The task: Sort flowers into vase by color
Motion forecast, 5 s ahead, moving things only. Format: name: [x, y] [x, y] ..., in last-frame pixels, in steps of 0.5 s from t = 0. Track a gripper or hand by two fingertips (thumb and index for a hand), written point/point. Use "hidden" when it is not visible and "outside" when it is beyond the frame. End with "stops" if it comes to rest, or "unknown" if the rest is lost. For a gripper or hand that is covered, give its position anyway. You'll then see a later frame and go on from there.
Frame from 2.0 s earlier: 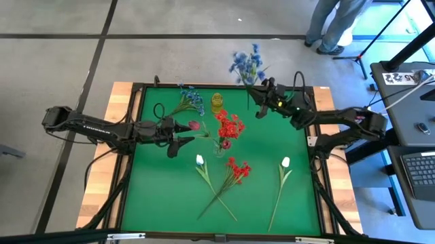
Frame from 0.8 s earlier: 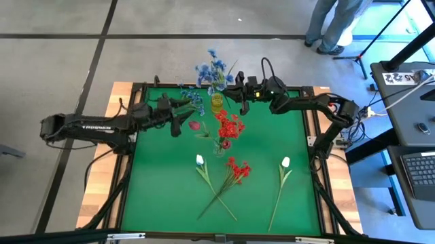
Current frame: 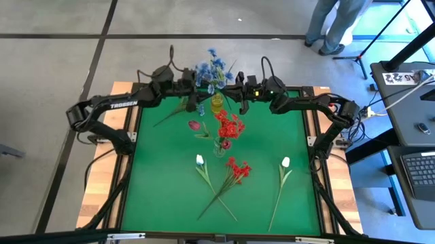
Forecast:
blue flower bunch: [214, 75] [213, 74] [209, 71] [204, 67] [204, 66] [205, 66] [207, 69] [210, 73] [214, 76] stops
robot's left gripper: [215, 84]/[215, 93] [222, 83]/[223, 91] [221, 86]/[221, 86] [215, 80]/[215, 80] [206, 73]/[206, 73] [210, 78]/[210, 78] [211, 82]/[211, 82] [215, 87]/[215, 88] [211, 84]/[213, 91] [192, 87]/[196, 96] [181, 100]/[186, 107]
robot's right gripper: [221, 89]/[221, 89] [220, 90]/[220, 90] [220, 89]/[220, 89] [221, 93]/[221, 85] [231, 95]/[233, 86] [235, 102]/[237, 94] [241, 105]/[243, 97] [254, 106]/[256, 99] stops

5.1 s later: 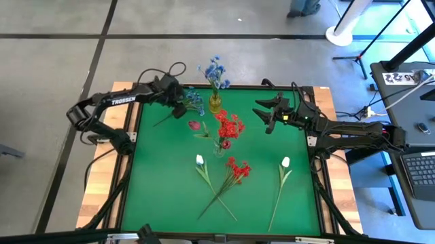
blue flower bunch: [186, 104] [186, 104] [187, 96] [189, 85] [190, 75] [194, 73] [199, 72] [205, 72] [210, 74] [211, 76] [209, 81]
robot's left gripper: [181, 101]/[186, 108] [179, 108]/[184, 115] [179, 108]/[181, 110] [181, 99]/[181, 99] [187, 84]/[188, 85] [195, 81]/[195, 81] [204, 79]/[204, 79] [213, 77]/[213, 78] [215, 78]/[215, 78] [216, 81]/[217, 83] [215, 83]/[217, 90]

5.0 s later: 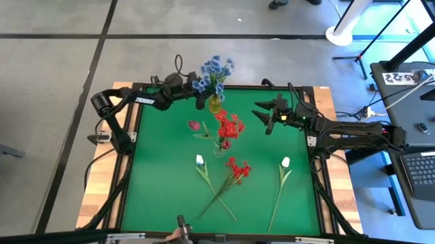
human hand: [181, 239]/[179, 229] [173, 241]/[170, 232] [162, 243]/[156, 237] outside outside outside outside outside outside outside outside
robot's left gripper: [215, 83]/[217, 90] [209, 86]/[212, 94] [200, 86]/[204, 94] [191, 92]/[194, 99] [181, 95]/[185, 102] [180, 100]/[183, 107] [182, 107]/[184, 114] [185, 115]/[185, 123] [184, 129]/[183, 137] [184, 153]/[182, 163] [199, 182]/[198, 193]
robot's right gripper: [252, 110]/[255, 103] [252, 110]/[255, 103] [252, 110]/[255, 103] [253, 114]/[256, 107] [256, 116]/[259, 109] [264, 122]/[267, 117] [266, 142]/[271, 138] [259, 157]/[265, 153] [258, 157]/[263, 152] [260, 150]/[264, 144] [260, 134]/[265, 129]

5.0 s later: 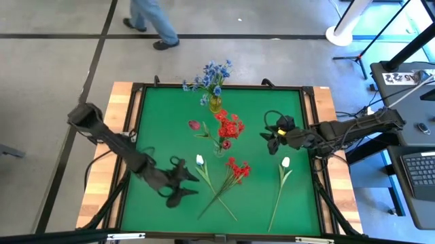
red flower bunch: [230, 180] [230, 180] [230, 180] [231, 181] [231, 182] [231, 183] [229, 186] [219, 182] [194, 138] [204, 119] [216, 118]
robot's left gripper: [199, 182]/[198, 193] [215, 191]/[215, 202] [219, 191]/[221, 201] [216, 182]/[219, 192] [212, 184]/[213, 188] [214, 187]/[214, 187] [212, 188]/[212, 189] [200, 190]/[200, 190] [194, 154]/[194, 154] [204, 134]/[204, 135] [218, 134]/[218, 134]
robot's right gripper: [260, 134]/[265, 129] [253, 139]/[257, 133] [253, 139]/[257, 133] [253, 139]/[257, 133] [253, 138]/[257, 132] stops

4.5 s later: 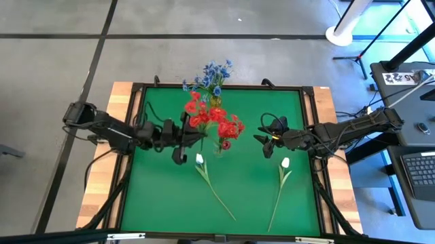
red flower bunch: [204, 119] [216, 118] [228, 117] [231, 118] [232, 122] [226, 129] [215, 135] [207, 141] [208, 142] stops
pink tulip: [203, 133] [207, 129] [210, 125] [211, 124] [212, 124] [208, 124] [201, 125] [195, 125] [197, 122] [198, 119] [199, 117]
robot's left gripper: [204, 134]/[204, 135] [218, 134]/[218, 134] [224, 129]/[224, 130] [225, 128]/[225, 128] [227, 132]/[227, 132] [229, 135]/[229, 139] [222, 138]/[224, 147] [212, 136]/[215, 147] [214, 131]/[217, 142] [216, 129]/[219, 144] [213, 130]/[216, 146]

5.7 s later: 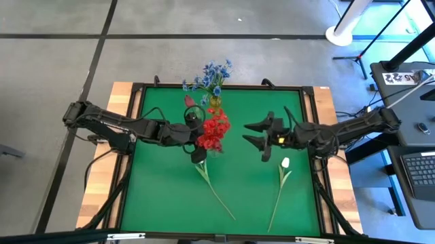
pink tulip: [197, 115] [197, 115] [197, 115] [197, 115] [196, 115] [193, 115] [187, 117] [180, 122] [174, 122] [168, 119] [162, 120]
robot's left gripper: [212, 128]/[216, 143] [212, 128]/[216, 143] [211, 128]/[216, 143] [211, 128]/[216, 143] [211, 127]/[216, 143] [210, 128]/[215, 143] [205, 131]/[209, 146] [200, 136]/[204, 151] [194, 132]/[198, 147] [192, 137]/[194, 152] [184, 132]/[187, 147]
robot's right gripper: [243, 135]/[244, 126] [230, 140]/[233, 132] [222, 147]/[225, 139] [215, 148]/[218, 138] [208, 150]/[213, 136] [202, 149]/[207, 139] stops

